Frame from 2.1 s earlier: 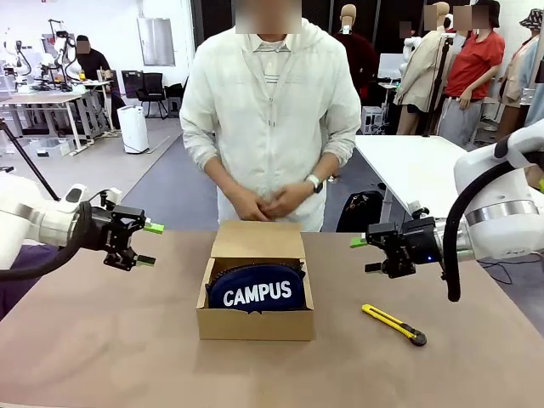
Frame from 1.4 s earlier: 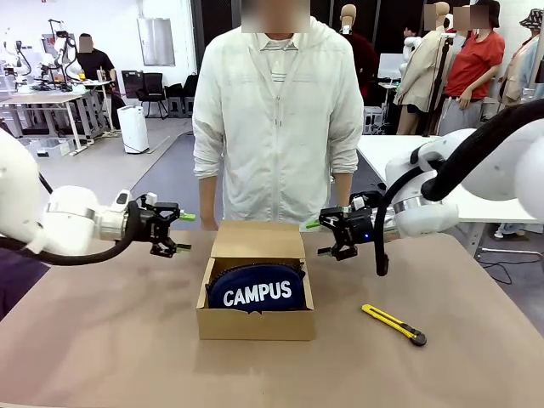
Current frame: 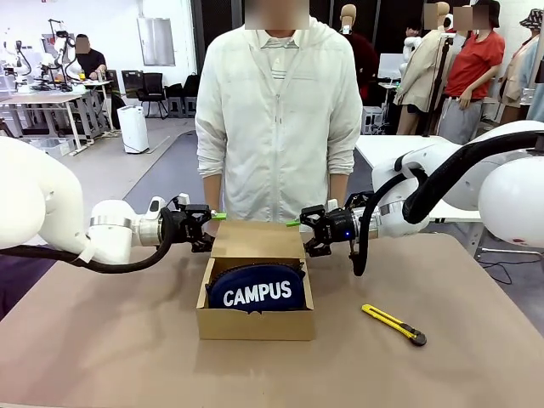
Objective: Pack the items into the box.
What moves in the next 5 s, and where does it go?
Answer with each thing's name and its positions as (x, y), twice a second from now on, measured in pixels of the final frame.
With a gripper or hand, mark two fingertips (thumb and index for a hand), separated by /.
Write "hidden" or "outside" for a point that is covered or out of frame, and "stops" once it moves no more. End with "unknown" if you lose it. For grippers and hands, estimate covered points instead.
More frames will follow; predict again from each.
brown cardboard box with hinged lid: (257, 283) (257, 280) (257, 263) (257, 263) (257, 263) (257, 263) (256, 267) (256, 278) (256, 290) (256, 293) (255, 296)
robot's left gripper: (226, 218)/(228, 239) (229, 223)/(231, 239) (227, 203)/(229, 218) (226, 204)/(228, 218) (227, 205)/(229, 219) (227, 214)/(229, 217) (222, 221)/(227, 216) (220, 238)/(228, 230) (219, 252)/(227, 243) (209, 259)/(221, 243) (165, 241)/(167, 228)
robot's right gripper: (293, 248)/(288, 224) (292, 243)/(288, 224) (296, 224)/(294, 208) (299, 220)/(298, 206) (298, 220)/(297, 206) (293, 215)/(295, 211) (295, 218)/(298, 220) (294, 225)/(297, 231) (292, 246)/(295, 254) (300, 247)/(304, 260) (337, 238)/(337, 247)

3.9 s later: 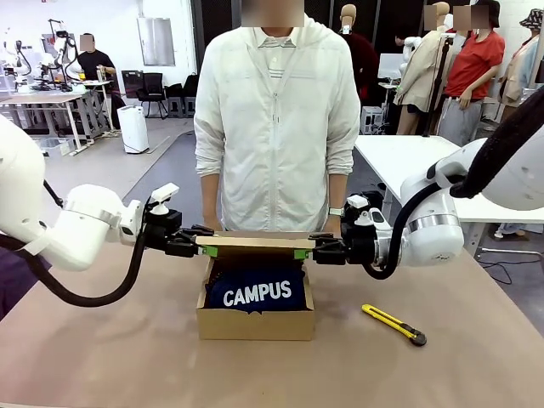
hand on the left: (224, 233)/(218, 244) (224, 233)/(219, 244) (224, 233)/(219, 244) (224, 233)/(219, 244) (225, 233)/(220, 244) (225, 233)/(220, 244) (227, 233)/(221, 244) (229, 233)/(224, 244) (235, 232)/(229, 243) (247, 215)/(245, 222) (223, 271)/(212, 287)
hand on the right: (322, 234)/(326, 245) (322, 234)/(327, 245) (323, 234)/(327, 245) (323, 234)/(327, 245) (324, 234)/(328, 245) (325, 234)/(329, 245) (325, 234)/(329, 245) (325, 234)/(330, 245) (328, 232)/(332, 243) (301, 212)/(298, 220) (291, 275)/(295, 292)
robot's left gripper: (218, 251)/(227, 241) (214, 258)/(226, 244) (171, 254)/(175, 240) (201, 213)/(200, 200) (227, 271)/(235, 251) (222, 296)/(234, 276) (222, 292)/(233, 275) (210, 247)/(216, 230) (167, 230)/(181, 233) (122, 238)/(132, 262) (119, 239)/(129, 265)
robot's right gripper: (293, 244)/(295, 251) (297, 247)/(300, 258) (332, 246)/(333, 258) (309, 216)/(305, 225) (281, 255)/(280, 273) (281, 273)/(279, 293) (282, 272)/(279, 289) (299, 239)/(298, 243) (334, 239)/(336, 218) (384, 257)/(387, 226) (393, 261)/(397, 230)

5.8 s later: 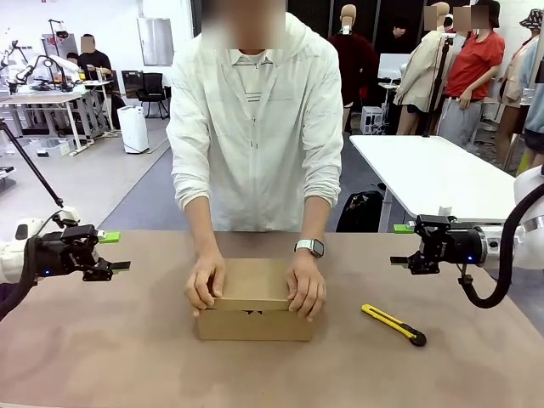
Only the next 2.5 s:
hand on the left: (218, 295)/(212, 305) (218, 293)/(213, 302) (216, 299)/(212, 309) (217, 274)/(212, 284) (217, 248)/(212, 259) (218, 233)/(212, 244)
hand on the right: (290, 298)/(291, 309) (291, 302)/(293, 314) (291, 306)/(305, 313) (301, 279)/(311, 287) (310, 252)/(316, 262) (316, 235)/(320, 247)

